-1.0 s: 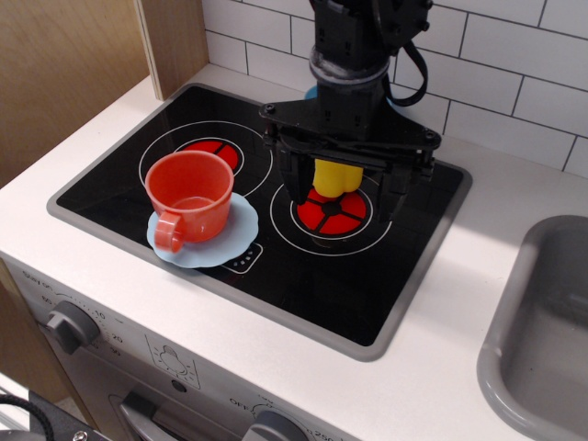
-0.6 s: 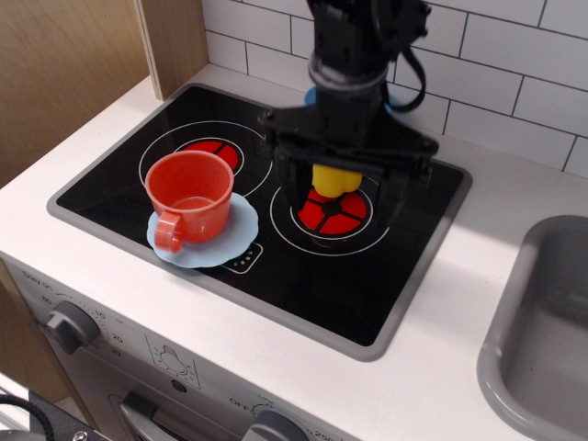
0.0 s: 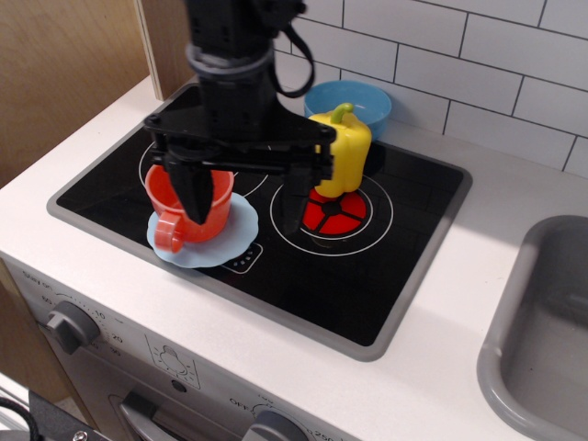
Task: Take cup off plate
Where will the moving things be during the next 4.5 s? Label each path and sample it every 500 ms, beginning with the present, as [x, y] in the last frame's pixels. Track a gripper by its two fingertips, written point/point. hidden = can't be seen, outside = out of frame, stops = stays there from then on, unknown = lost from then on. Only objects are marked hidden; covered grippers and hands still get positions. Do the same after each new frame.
red cup: [189, 200] [189, 200] [189, 200] [194, 193] [202, 180] [203, 144] [226, 130] [237, 127] stops
black robot gripper: [199, 224]/[290, 233] [149, 242]/[236, 260] [121, 249]/[202, 271] [136, 246]/[201, 263] [159, 238]/[199, 248] [173, 203]/[203, 207] [204, 183]/[232, 186] [214, 177]/[255, 179] [210, 179]/[272, 181] [199, 162]/[278, 160]

